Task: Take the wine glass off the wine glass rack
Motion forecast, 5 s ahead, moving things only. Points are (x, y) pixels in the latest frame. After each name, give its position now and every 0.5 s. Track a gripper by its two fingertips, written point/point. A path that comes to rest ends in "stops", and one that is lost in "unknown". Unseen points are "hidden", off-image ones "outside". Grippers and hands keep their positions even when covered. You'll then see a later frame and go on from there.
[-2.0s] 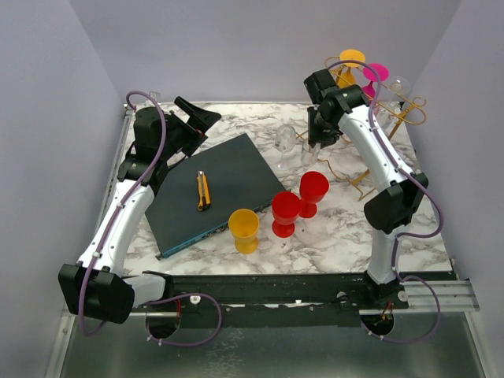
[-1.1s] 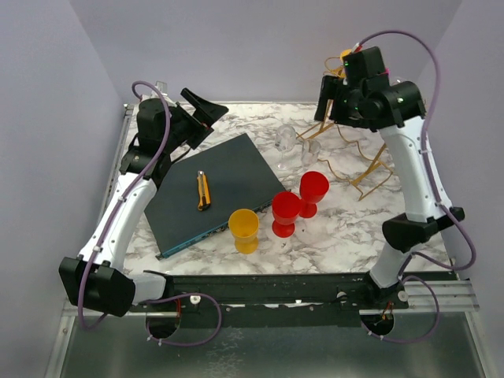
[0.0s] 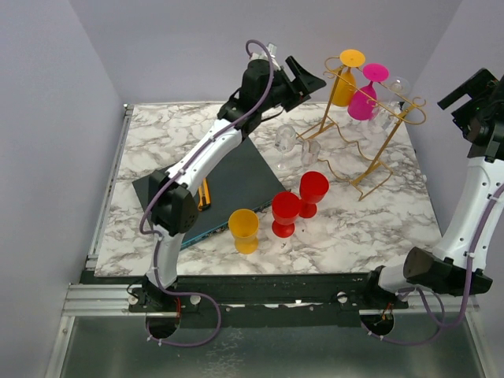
clear wine glass: (390, 105) (390, 105) (390, 105) (390, 105) (389, 104) (383, 102) (376, 100) stops
pink wine glass: (366, 94) (366, 94) (366, 94) (366, 93) (366, 92) (363, 90) (357, 89) stops
gold wire wine glass rack: (362, 129) (362, 129) (362, 129) (362, 129) (362, 128) (358, 125) (353, 123) stops
robot's left gripper: (309, 94)/(323, 82) (321, 93)/(329, 84) (325, 85)/(331, 78) (326, 81)/(331, 75) (327, 73)/(328, 72) (324, 69)/(324, 68) (316, 64)/(317, 64) stops
robot's right gripper: (446, 100)/(470, 126) (426, 112)/(444, 134) (420, 117)/(432, 133) (421, 119)/(427, 127) (419, 121)/(419, 121) (410, 120)/(410, 120) (396, 118)/(396, 118) (405, 100)/(415, 115) (415, 63)/(430, 77) (393, 69)/(404, 80) (389, 79)/(395, 86)

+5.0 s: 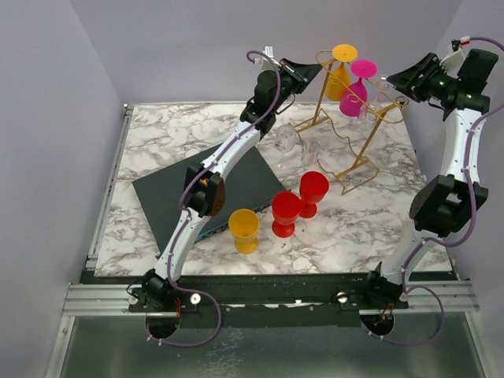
clear wine glass: (374, 100) (374, 99) (377, 95) (381, 94) (388, 92) (394, 91) (410, 87) (427, 98) (408, 132) (389, 129) (373, 113)
robot's left gripper: (319, 67)/(319, 67) (318, 67)/(319, 67) (318, 67)/(319, 67) (319, 67)/(319, 67) (319, 68)/(320, 67) (324, 78)/(329, 68) (319, 83)/(329, 68) (307, 91)/(321, 77) (278, 114)/(291, 104) (263, 138)/(271, 132) (267, 136)/(270, 131)
robot's right gripper: (388, 79)/(394, 86) (390, 82)/(391, 83) (389, 81)/(389, 81) (393, 80)/(393, 80) (401, 77)/(401, 77) (406, 73)/(406, 73) (421, 69)/(421, 69) (438, 78)/(438, 78) (420, 113)/(420, 113) (395, 118)/(395, 118) (393, 92)/(393, 92)

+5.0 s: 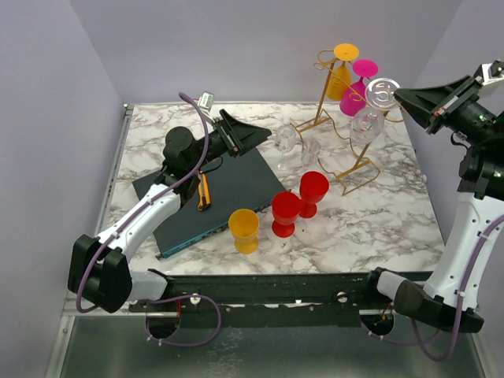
clear wine glass: (373, 113) (300, 102) (266, 95) (264, 84) (253, 86) (250, 85) (245, 87) (244, 85) (237, 72) (212, 75) (195, 116)
robot's left gripper: (266, 136)/(270, 131) (251, 122)/(249, 115) (241, 116)/(234, 109) (238, 117)/(230, 109) (237, 113)/(228, 106) (234, 106)/(225, 101) (224, 95)/(221, 94) (224, 86)/(223, 86) (214, 63)/(214, 63) (205, 70)/(206, 70) (192, 104)/(193, 104)
robot's right gripper: (394, 93)/(394, 93) (316, 78)/(316, 78) (285, 71)/(285, 71) (283, 61)/(283, 61) (273, 63)/(273, 63) (273, 64)/(273, 64) (280, 68)/(280, 68) (284, 68)/(279, 84) (305, 81)/(312, 105) (313, 113)/(332, 129) (311, 134)/(333, 146)

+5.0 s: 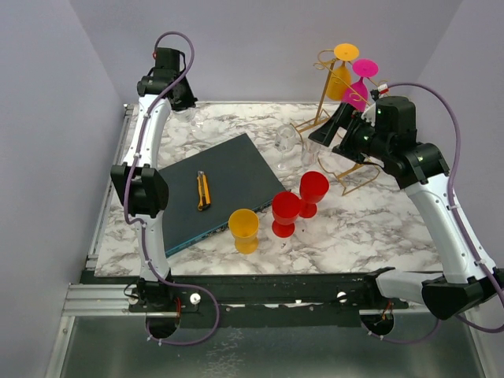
robot's left gripper: (191, 106)/(192, 105) (190, 122)/(191, 122) (189, 121)/(191, 120) (183, 122)/(195, 119) (181, 118)/(196, 114) (186, 116)/(201, 112) (192, 116)/(207, 112) (190, 106)/(206, 101) (197, 102)/(216, 98) (214, 116)/(240, 112) (226, 129)/(252, 124)
robot's right gripper: (311, 136)/(333, 148) (311, 139)/(333, 151) (309, 141)/(332, 152) (309, 141)/(331, 152) (308, 141)/(331, 152) (308, 141)/(331, 152) (310, 140)/(333, 152) (313, 138)/(336, 149) (325, 97)/(349, 111) (377, 51)/(395, 70) (396, 46)/(408, 62)

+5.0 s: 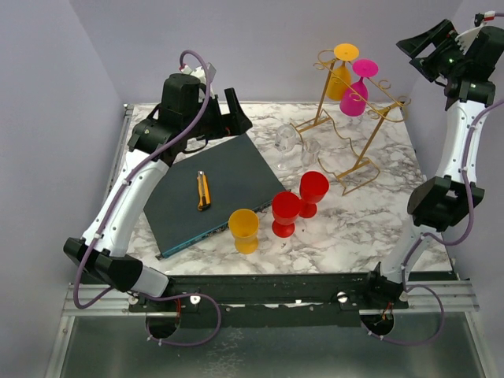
pink wine glass: (358, 89) (358, 89) (358, 89) (357, 89) (358, 87) (363, 87) (365, 87) (366, 89) (369, 89) (370, 86) (374, 82)
yellow wine glass: (341, 73) (341, 73) (341, 73) (341, 73) (342, 71) (347, 71) (350, 71) stops
robot's right gripper: (397, 44)/(410, 60) (382, 60)/(389, 71) (377, 62)/(379, 69) (367, 66)/(368, 69) (367, 68)/(367, 68) (372, 68)/(372, 68) (376, 68)/(376, 69) (378, 65)/(378, 69) (382, 64)/(383, 69) (383, 69)/(383, 69) (392, 69)/(392, 69)

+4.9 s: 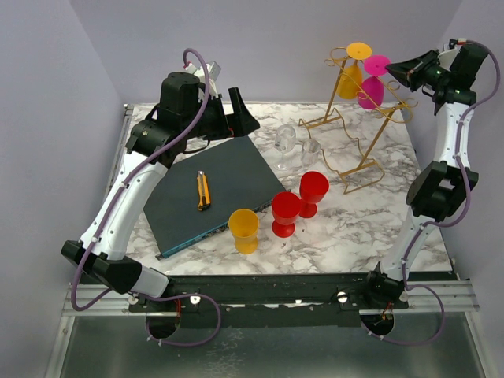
pink wine glass: (373, 83) (379, 79) (389, 75) (426, 64) (429, 63) (391, 76) (308, 82) (282, 86) (270, 87) (265, 87) (263, 87)
robot's left gripper: (234, 129)/(259, 125) (234, 127)/(259, 123) (233, 127)/(259, 123) (232, 126)/(258, 121) (229, 128)/(252, 122) (246, 131)/(260, 126) (253, 117)/(263, 115) (237, 107)/(241, 104) (245, 104)/(241, 104) (243, 102)/(236, 102) (238, 98)/(236, 98)
robot's right gripper: (387, 68)/(387, 68) (395, 65)/(395, 65) (399, 62)/(399, 62) (434, 47)/(434, 47) (450, 48)/(450, 48) (414, 68)/(414, 68) (337, 65)/(337, 65) (311, 69)/(311, 69) (303, 72)/(303, 72) stops

